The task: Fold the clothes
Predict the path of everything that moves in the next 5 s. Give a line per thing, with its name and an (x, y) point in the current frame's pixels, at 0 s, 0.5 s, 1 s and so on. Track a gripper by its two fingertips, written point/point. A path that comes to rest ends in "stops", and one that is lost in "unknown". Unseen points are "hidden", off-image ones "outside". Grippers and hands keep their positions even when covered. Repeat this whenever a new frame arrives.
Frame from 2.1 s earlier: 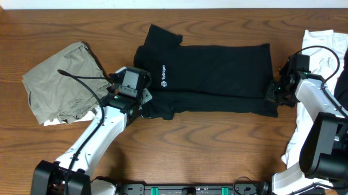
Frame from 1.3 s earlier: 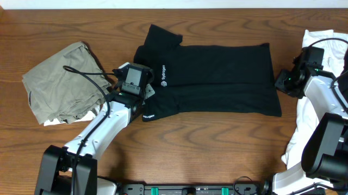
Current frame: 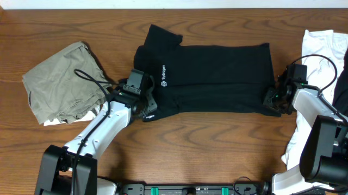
robot's left gripper: (149, 103)/(157, 99) (154, 104)/(156, 103) (177, 68)/(178, 68) (156, 64)/(162, 61) (166, 89)/(174, 86) (161, 91)/(169, 87) (183, 73)/(183, 73) (173, 65)/(182, 63) (163, 92)/(172, 89) (158, 87)/(168, 85) (137, 80)/(141, 79)

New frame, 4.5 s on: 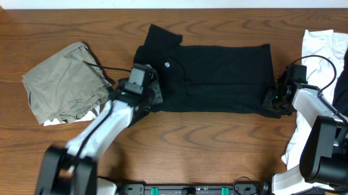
black t-shirt: (201, 77) (201, 77) (201, 77) (200, 75) (200, 75) (200, 76) (200, 76) (200, 76) (199, 80) (199, 84) (200, 88)
robot's left gripper: (158, 87)/(168, 85) (137, 80)/(141, 79) (134, 80)/(137, 79) (128, 71)/(131, 70) (115, 72)/(125, 68) (141, 87)/(151, 85) (132, 90)/(142, 88) (133, 101)/(134, 101) (123, 109)/(128, 108) (121, 116)/(126, 115) (119, 120)/(125, 119)
robot's right gripper: (266, 105)/(272, 108) (266, 105)/(272, 108) (265, 106)/(272, 109) (266, 106)/(273, 109) (266, 106)/(273, 109) (266, 106)/(273, 109) (266, 107)/(273, 110) (266, 107)/(273, 110) (266, 107)/(273, 111) (269, 108)/(277, 112) (273, 109)/(281, 113)

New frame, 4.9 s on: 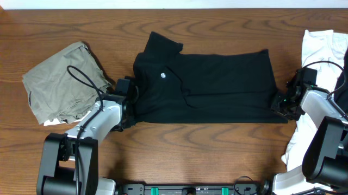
robot's left gripper: (119, 120)/(125, 119) (117, 122)/(125, 121) (110, 63)/(135, 57) (134, 38)/(156, 37) (139, 41)/(157, 40) (148, 48)/(152, 48) (156, 52)/(156, 52) (155, 46)/(155, 46) stops
robot's right gripper: (273, 109)/(281, 113) (273, 111)/(282, 116) (291, 83)/(305, 91) (284, 92)/(298, 99) (283, 93)/(298, 100) (284, 93)/(298, 100) (288, 73)/(299, 78) (266, 56)/(278, 60) (258, 55)/(273, 59) (261, 55)/(273, 58) (269, 59)/(269, 59)

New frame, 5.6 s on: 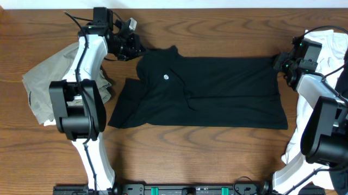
black t-shirt: (199, 92) (200, 95) (200, 99) (199, 102) (198, 103) stops
robot's left gripper: (150, 44)/(151, 44) (145, 50)/(145, 50) (142, 62)/(143, 62) (139, 73)/(140, 72) (136, 82)/(136, 82) (135, 87)/(135, 87) (136, 101)/(138, 100) (133, 103)/(133, 102) (134, 72)/(143, 71) (138, 67)/(149, 65) (141, 71)/(150, 69)
robot's right gripper: (282, 58)/(282, 58) (286, 68)/(286, 68) (286, 77)/(286, 77) (289, 83)/(289, 83) (287, 87)/(288, 87) (288, 87)/(289, 88) (287, 87)/(289, 88) (282, 87)/(292, 92) (281, 90)/(292, 96) stops

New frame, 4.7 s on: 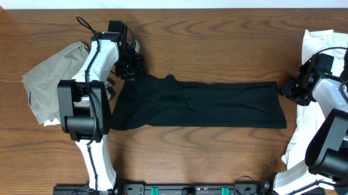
black t-shirt: (197, 105) (197, 105) (197, 105) (197, 105) (197, 105) (197, 105) (197, 105) (197, 105) (197, 105) (197, 105) (213, 101)
robot's left gripper: (140, 70)/(150, 68) (144, 70)/(147, 70) (149, 82)/(149, 82) (144, 93)/(145, 92) (142, 106)/(144, 105) (131, 94)/(135, 94) (144, 81)/(149, 80) (154, 85)/(159, 85) (154, 85)/(159, 85) (153, 87)/(159, 86) (157, 84)/(163, 84)
robot's right gripper: (280, 90)/(292, 96) (280, 90)/(292, 96) (280, 90)/(292, 97) (280, 90)/(292, 97) (280, 91)/(291, 97) (277, 94)/(292, 103) (267, 94)/(285, 104) (264, 95)/(281, 105) (268, 95)/(273, 97) (270, 96)/(270, 96) (288, 88)/(288, 88)

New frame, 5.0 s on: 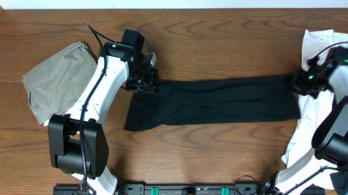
black t-shirt: (213, 101) (213, 101) (207, 101) (201, 102) (194, 102) stops
robot's right gripper: (288, 88)/(288, 88) (288, 83)/(288, 83) (243, 83)/(243, 83) (221, 84)/(221, 84) (208, 87)/(213, 87) (225, 86)/(234, 87) (226, 79)/(236, 80) (201, 87)/(211, 87) (198, 94)/(208, 93) (228, 83)/(242, 84) (226, 106)/(238, 107)

